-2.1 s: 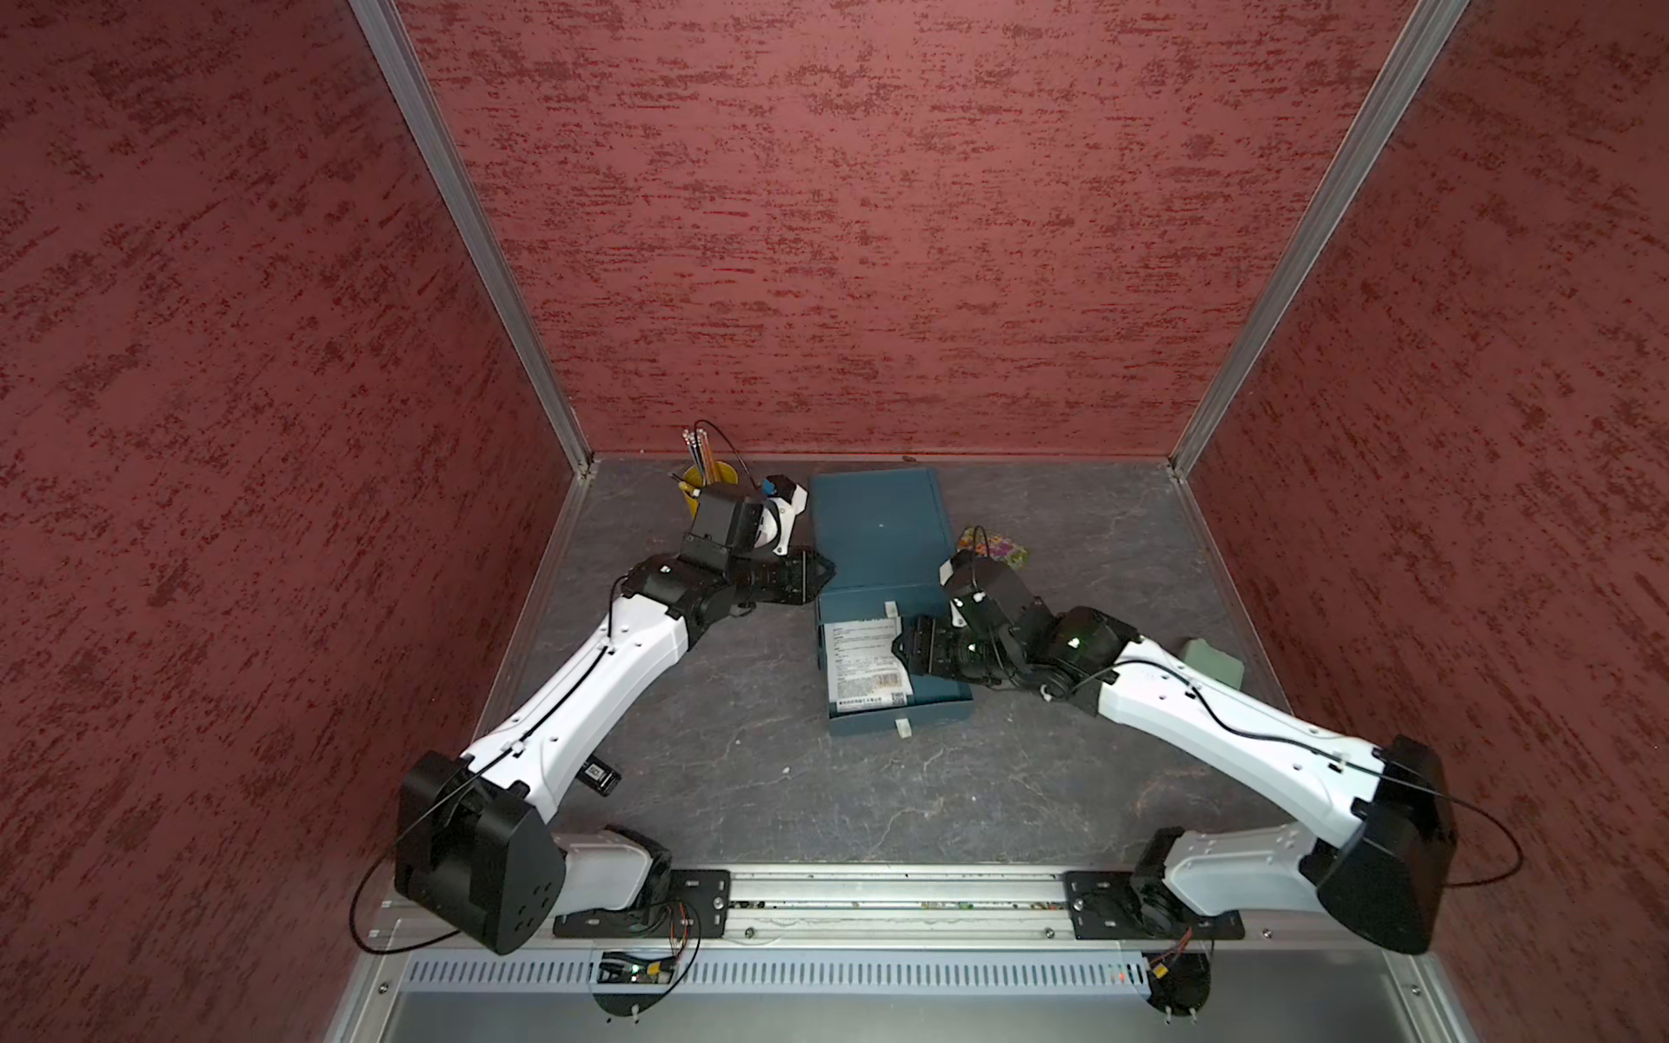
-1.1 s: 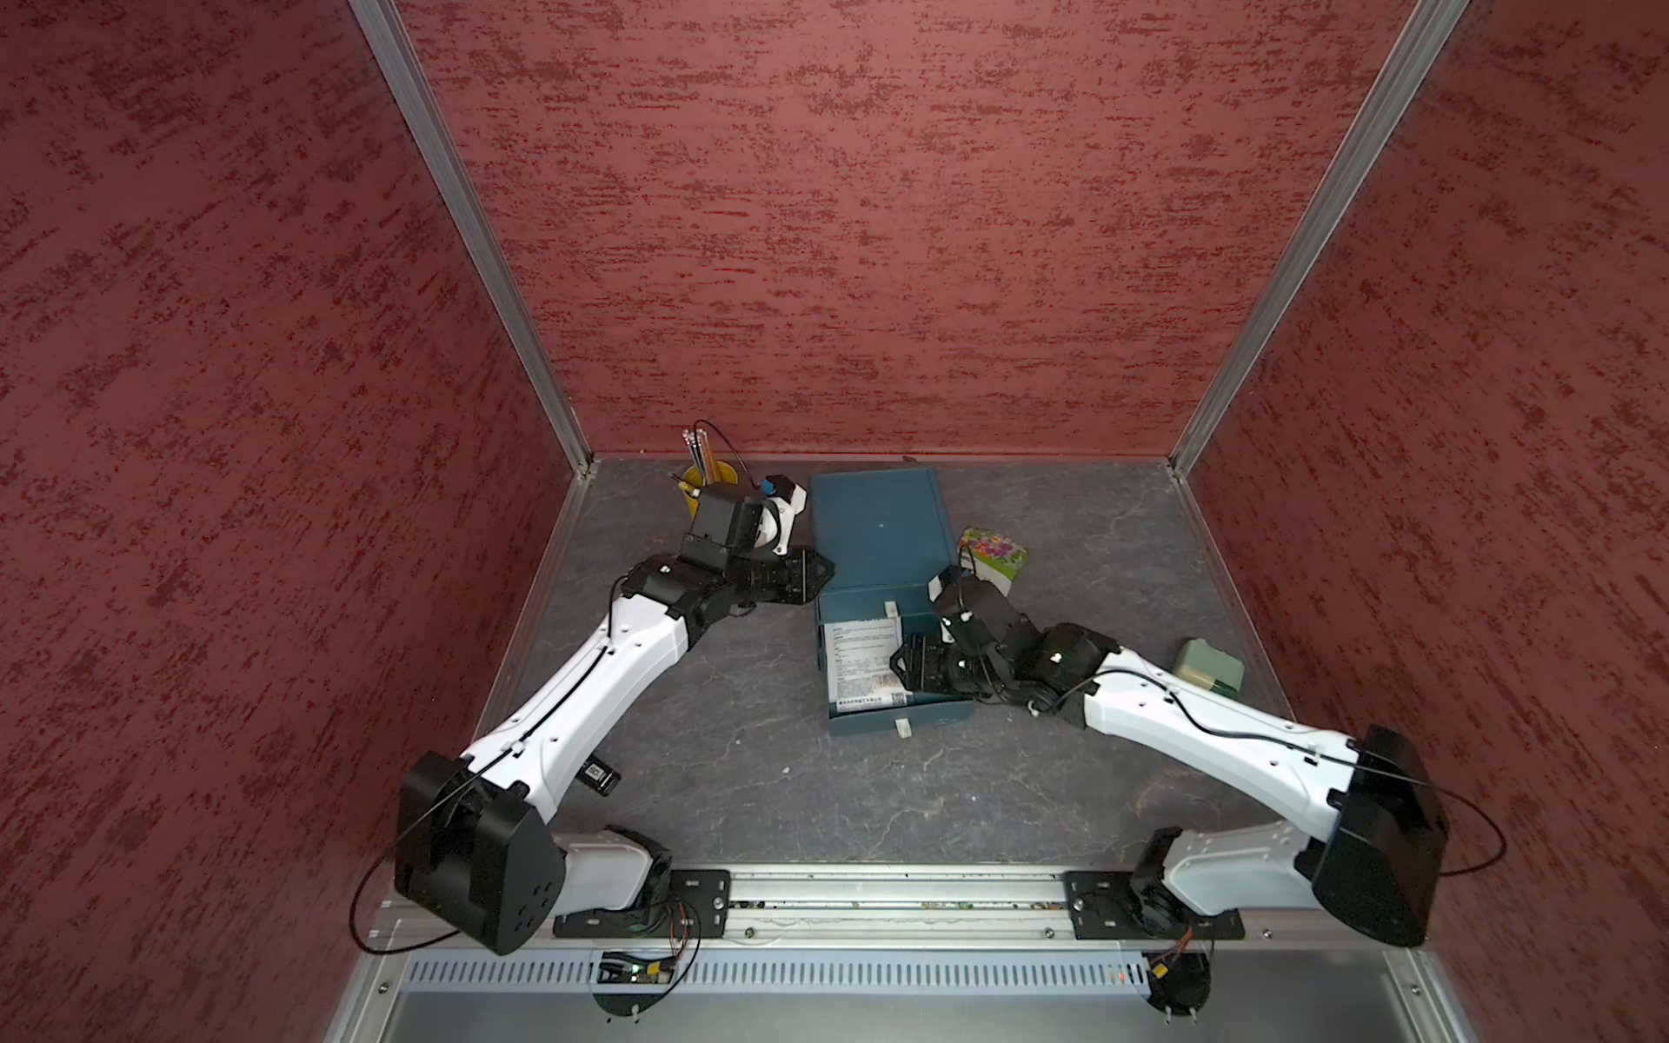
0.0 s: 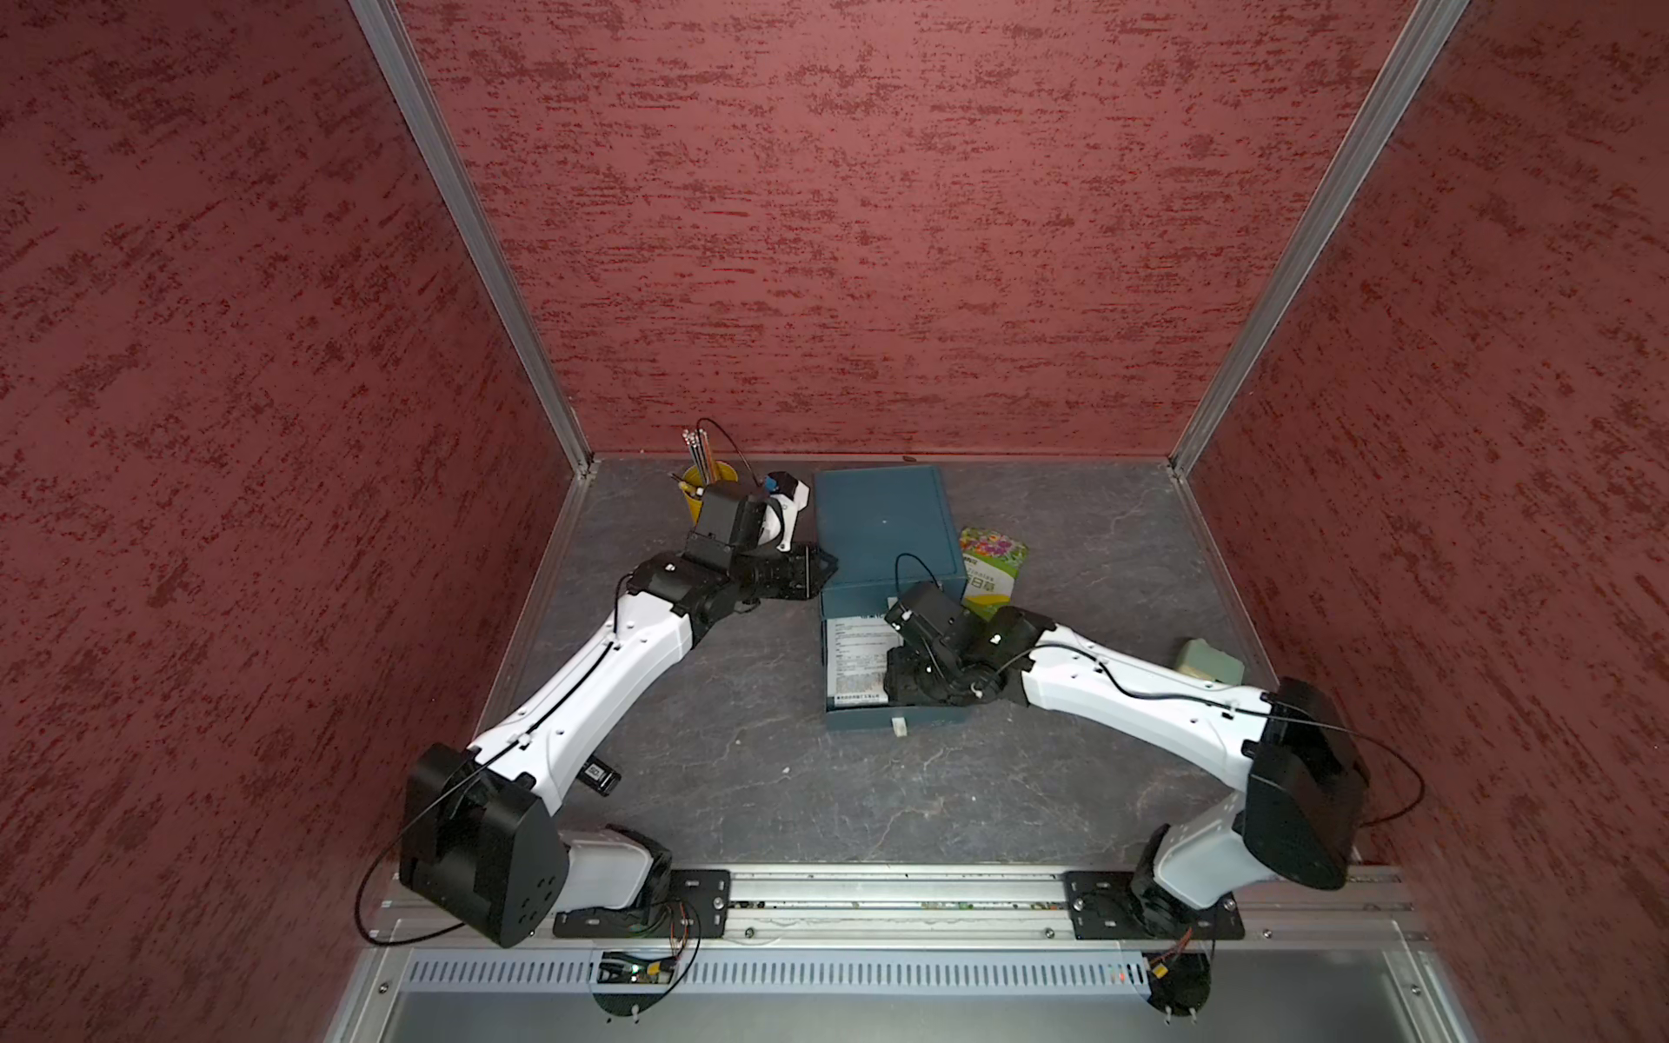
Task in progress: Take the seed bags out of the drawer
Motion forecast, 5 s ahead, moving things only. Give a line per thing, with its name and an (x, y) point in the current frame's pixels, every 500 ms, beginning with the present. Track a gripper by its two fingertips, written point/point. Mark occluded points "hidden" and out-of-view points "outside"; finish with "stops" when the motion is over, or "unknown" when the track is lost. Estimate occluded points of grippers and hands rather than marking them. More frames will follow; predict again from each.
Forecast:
white seed bag: (868, 660) (868, 658) (864, 652) (861, 647) (866, 644) (870, 643) (876, 636) (884, 630) (945, 625) (1018, 599) (1047, 590)
right gripper: (887, 673)/(892, 699) (876, 671)/(882, 697) (862, 668)/(865, 694) (853, 670)/(861, 691) (860, 675)/(866, 689) (862, 670)/(867, 680) (867, 654)/(871, 664) (880, 638)/(883, 648) (947, 639)/(951, 649) (1016, 614)/(1020, 625) (1041, 602)/(1045, 613)

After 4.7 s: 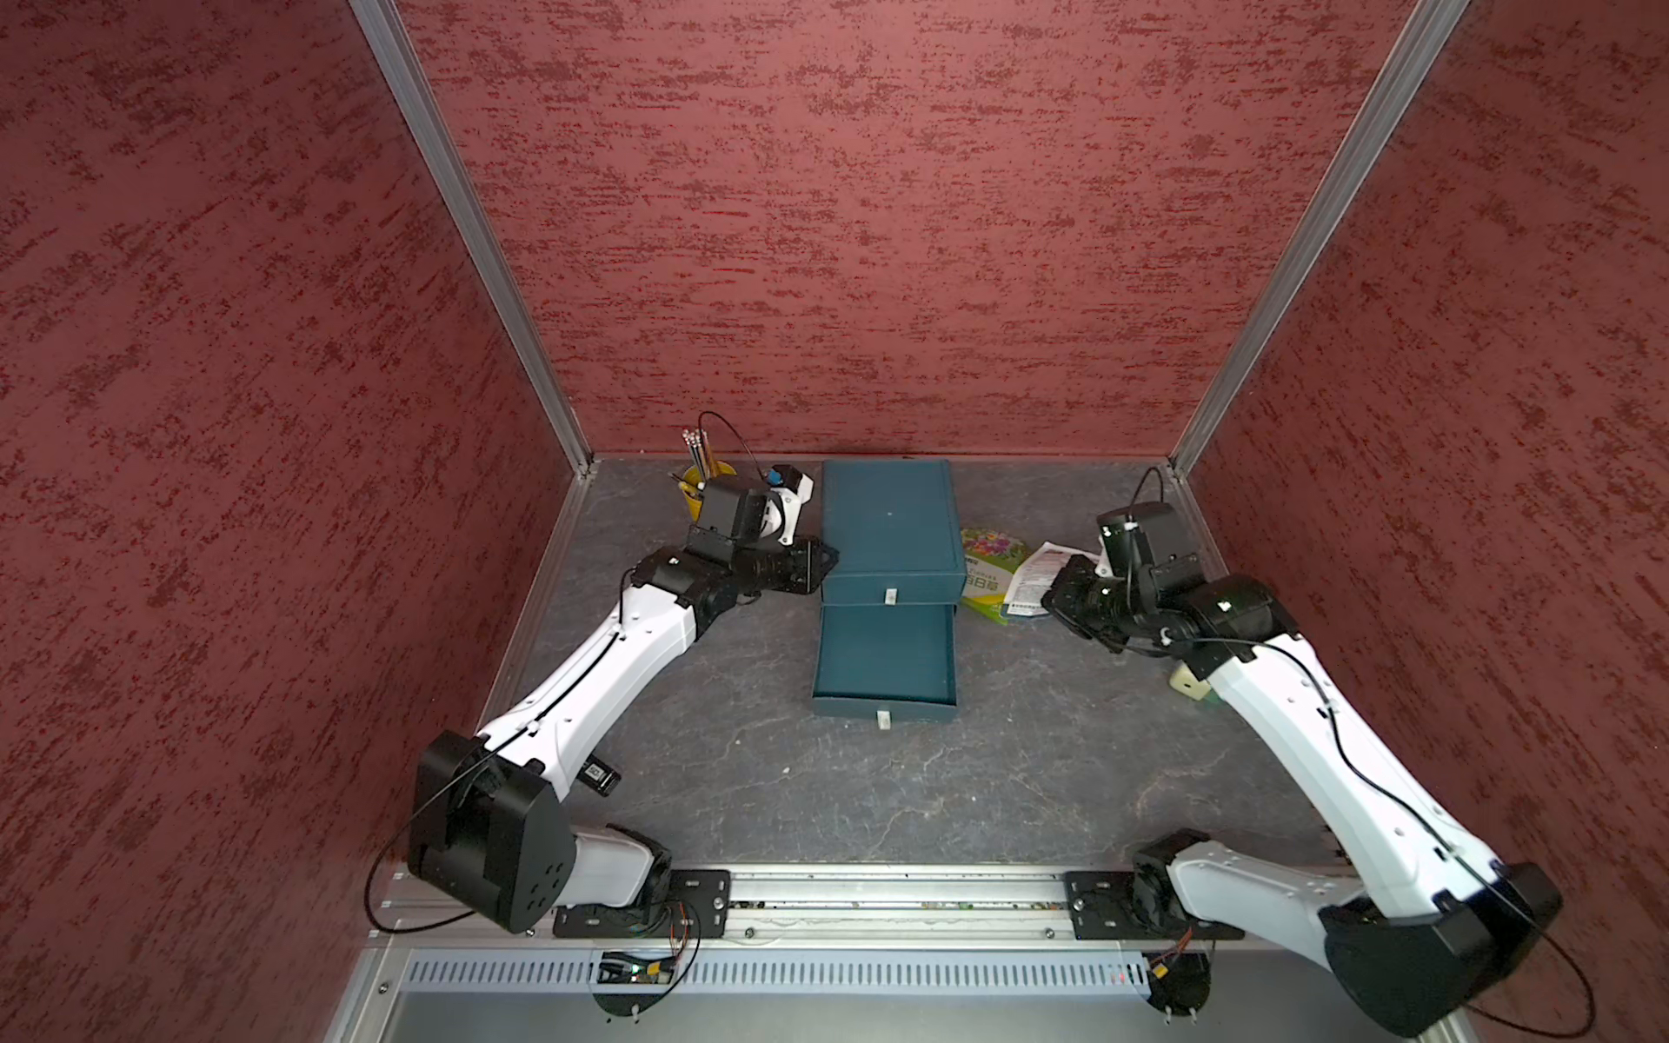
teal middle drawer: (887, 652) (887, 652) (887, 652) (887, 652) (887, 652) (887, 652) (893, 658) (900, 659) (904, 635) (906, 606) (911, 583)
white seed bag: (1048, 581) (1045, 598) (1043, 610) (1038, 621) stops
right gripper: (1043, 597)/(1046, 608) (1040, 607)/(1044, 617) (1040, 617)/(1045, 631) (1046, 629)/(1062, 653) (1020, 649)/(1039, 677) (968, 684)/(985, 713) (906, 724)/(924, 760) (886, 730)/(902, 766) (890, 699)/(902, 735) (888, 662)/(897, 699) (891, 639)/(898, 675)

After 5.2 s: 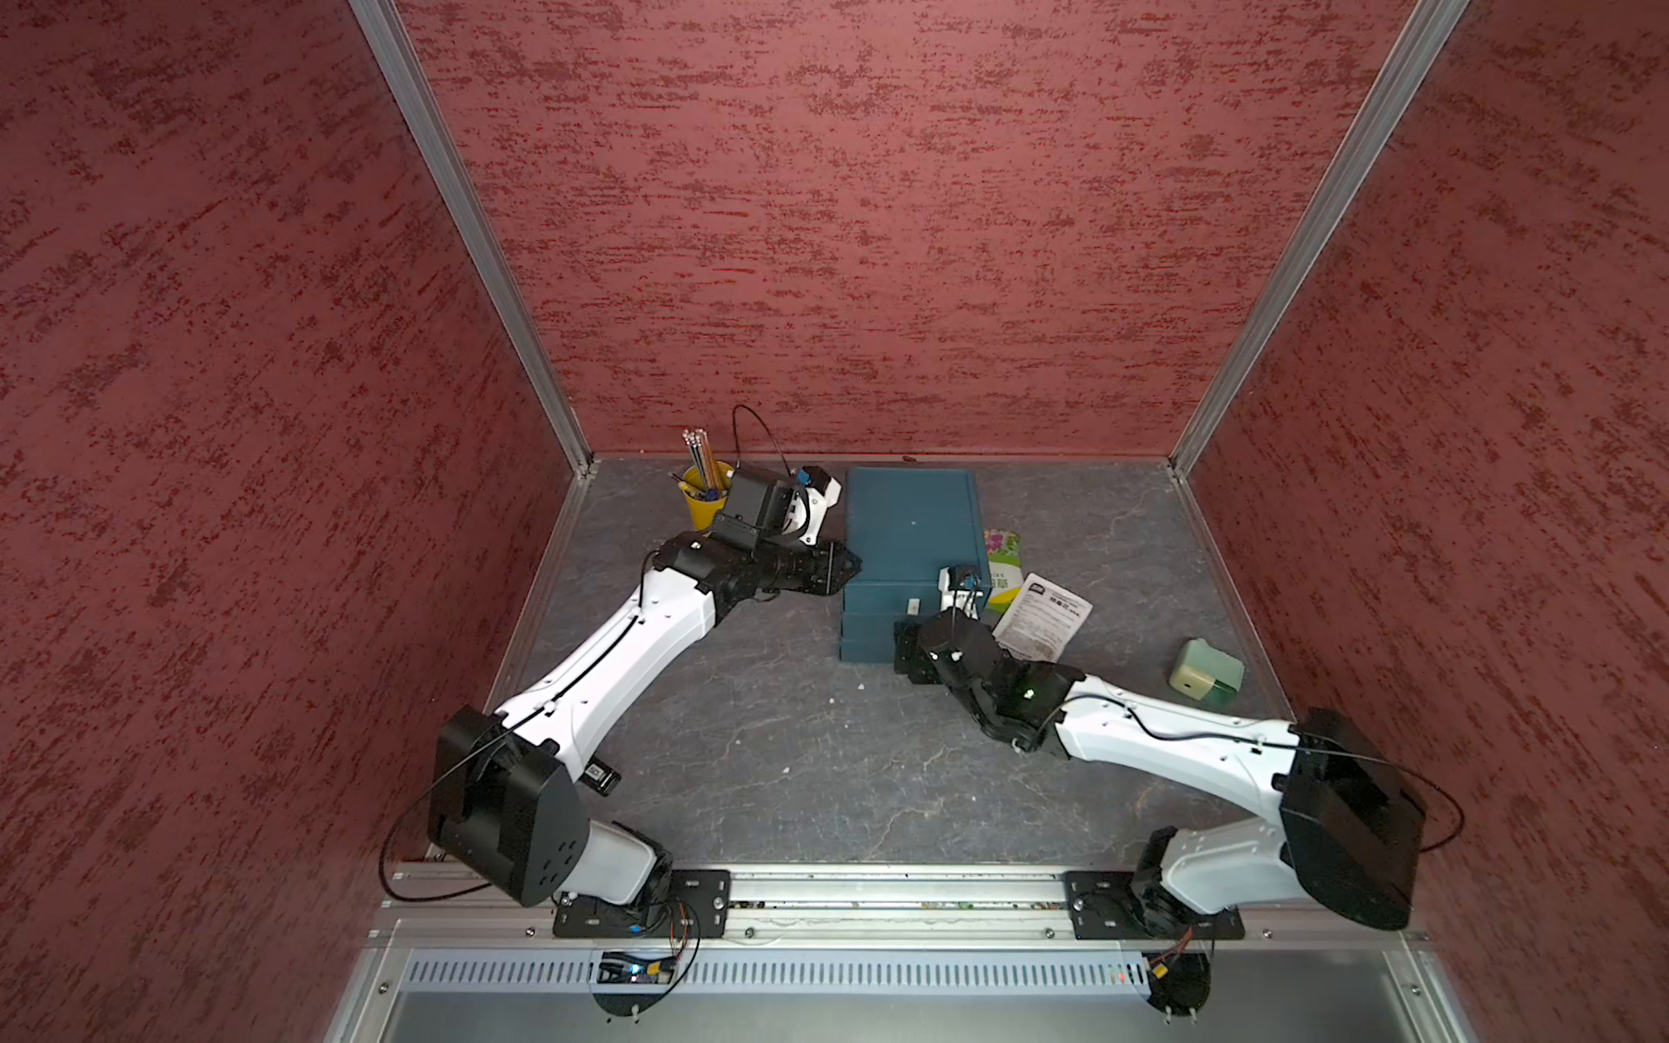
left gripper: (861, 558)/(858, 571) (874, 574)/(871, 587) stops
right gripper: (897, 628)/(902, 665) (913, 647)/(921, 686) (907, 699)/(926, 738) (960, 686)/(965, 720) (975, 641)/(978, 675) (943, 674)/(950, 708) (910, 707)/(923, 741) (910, 699)/(921, 730) (907, 675)/(913, 701) (914, 671)/(913, 691) (917, 670)/(913, 684)

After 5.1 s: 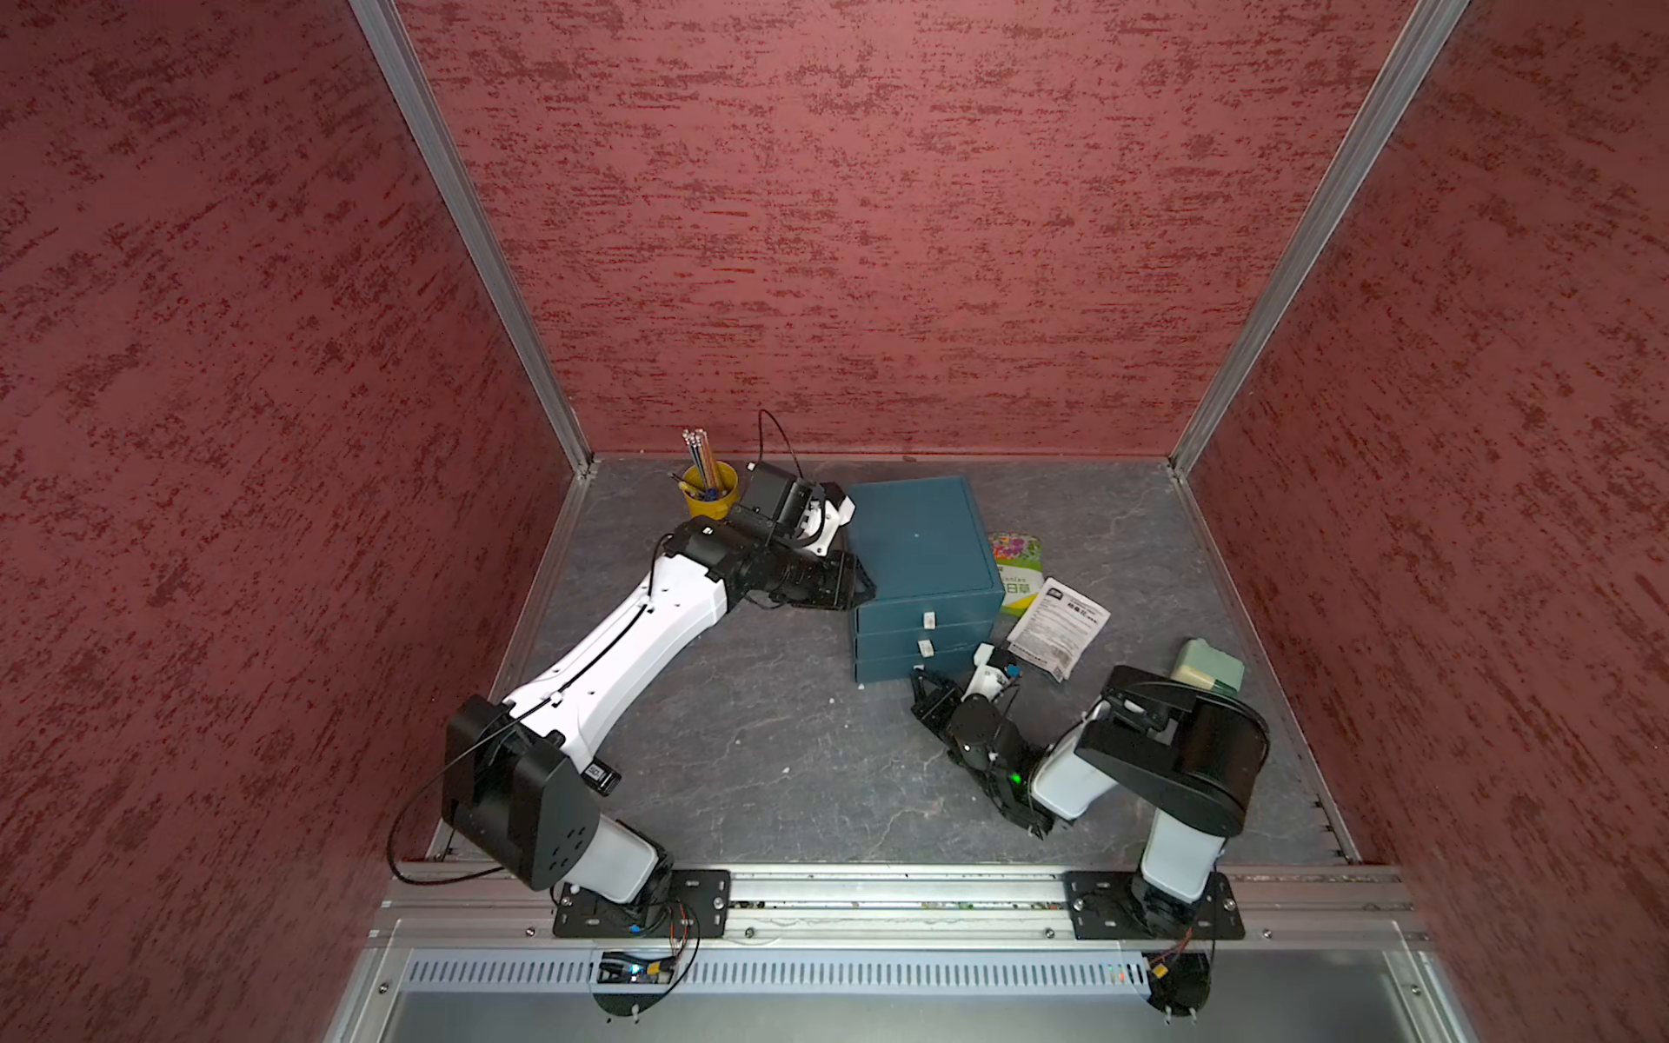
teal bottom drawer: (918, 615) (919, 633) (920, 650) (924, 672) (927, 692) (928, 704) (929, 709) stops
orange-edged seed bag: hidden hidden (921, 649) (925, 663) (931, 682) (934, 693) (934, 699) stops
right gripper: (918, 670)/(913, 683) (920, 688)/(915, 699) (922, 705)/(917, 716) (927, 725)/(922, 736) (936, 745)/(931, 756) (938, 758)/(933, 769) (937, 765)/(933, 777) (938, 775)/(938, 790) (938, 755)/(940, 774) (937, 729)/(942, 750) (936, 702)/(944, 727)

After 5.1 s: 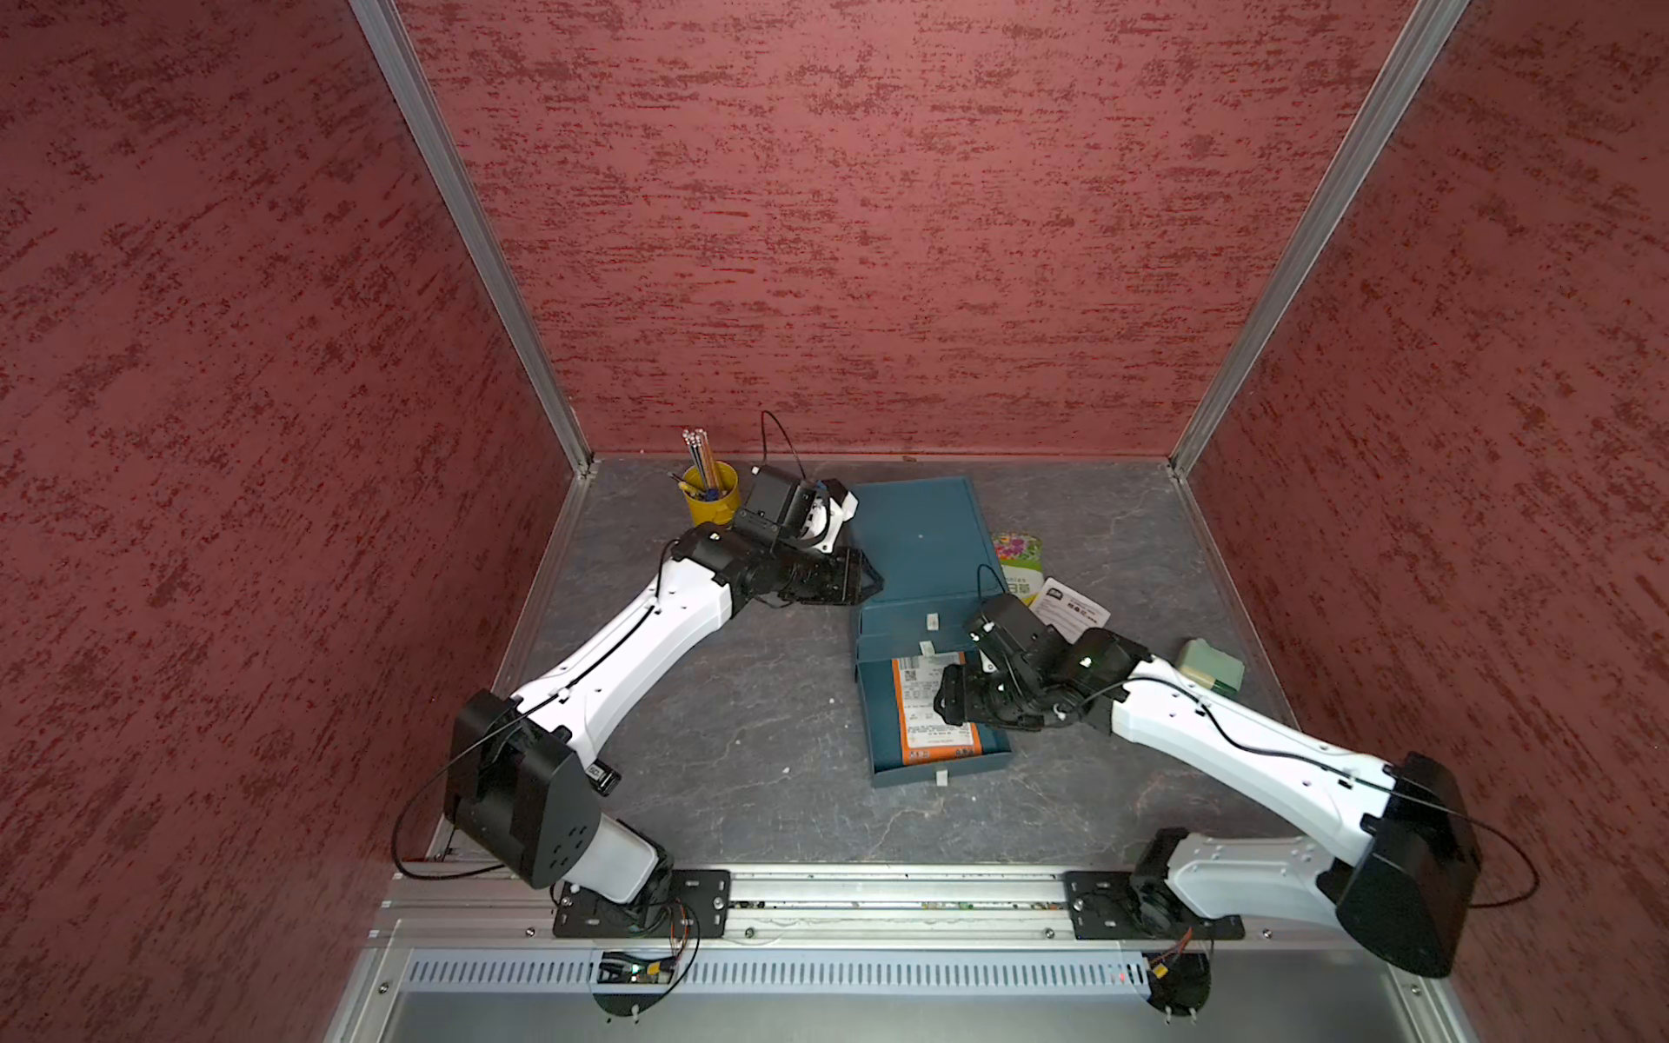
orange-edged seed bag: (936, 707) (936, 707) (938, 707) (939, 707) (935, 708) (931, 709) (933, 704) (936, 696) (937, 694) (963, 697) (1037, 703)
right gripper: (936, 696)/(944, 722) (938, 706)/(948, 732) (939, 714)/(949, 740) (931, 719)/(941, 743) (921, 725)/(932, 745) (915, 734)/(925, 748) (923, 725)/(930, 738) (934, 712)/(939, 725) (941, 709)/(947, 720) (975, 712)/(980, 723) (1047, 719)/(1050, 729)

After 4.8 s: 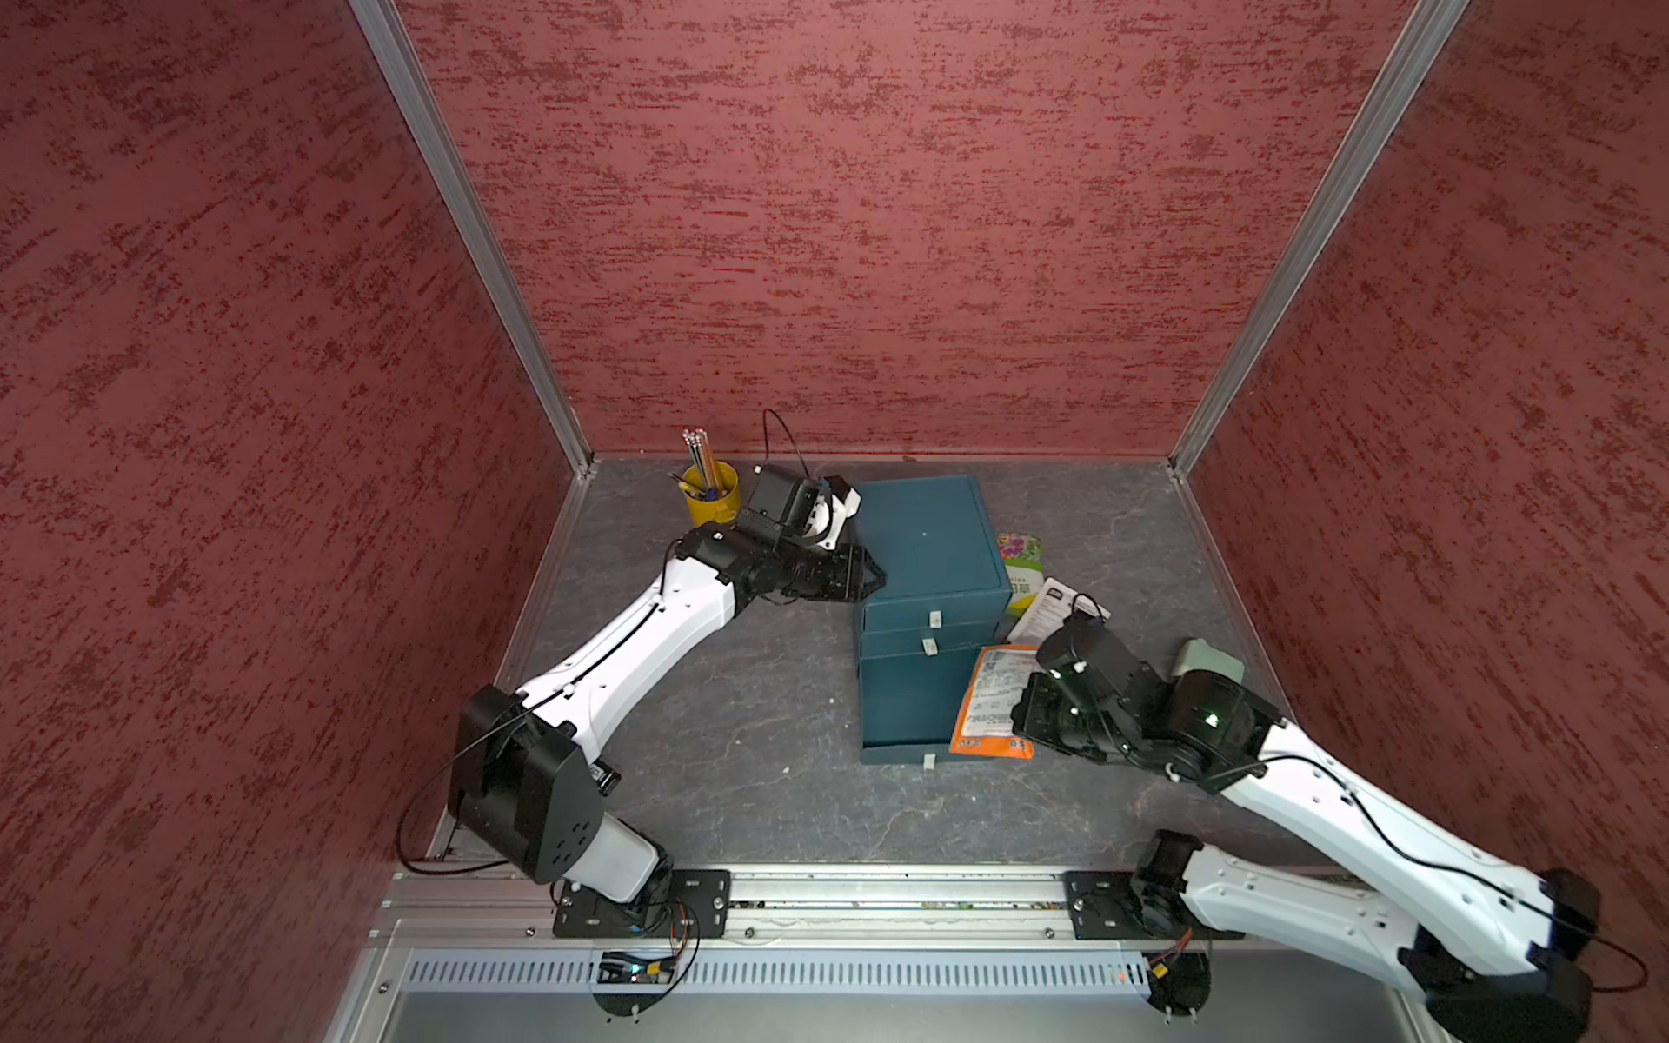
teal bottom drawer: (928, 699) (928, 699) (928, 699) (928, 699) (928, 699) (928, 699) (928, 699) (928, 699) (928, 678) (924, 643) (919, 622)
orange-edged seed bag: (999, 701) (1067, 708) (1085, 719) stops
right gripper: (1014, 717)/(1017, 727) (1069, 718)/(1073, 728) (1079, 717)/(1084, 727) (1075, 726)/(1083, 739) (1075, 733)/(1098, 756) (1017, 746)/(1030, 774) (923, 767)/(936, 803) (910, 761)/(921, 801) (915, 730)/(923, 769) (915, 698)/(923, 737) (909, 681)/(917, 720)

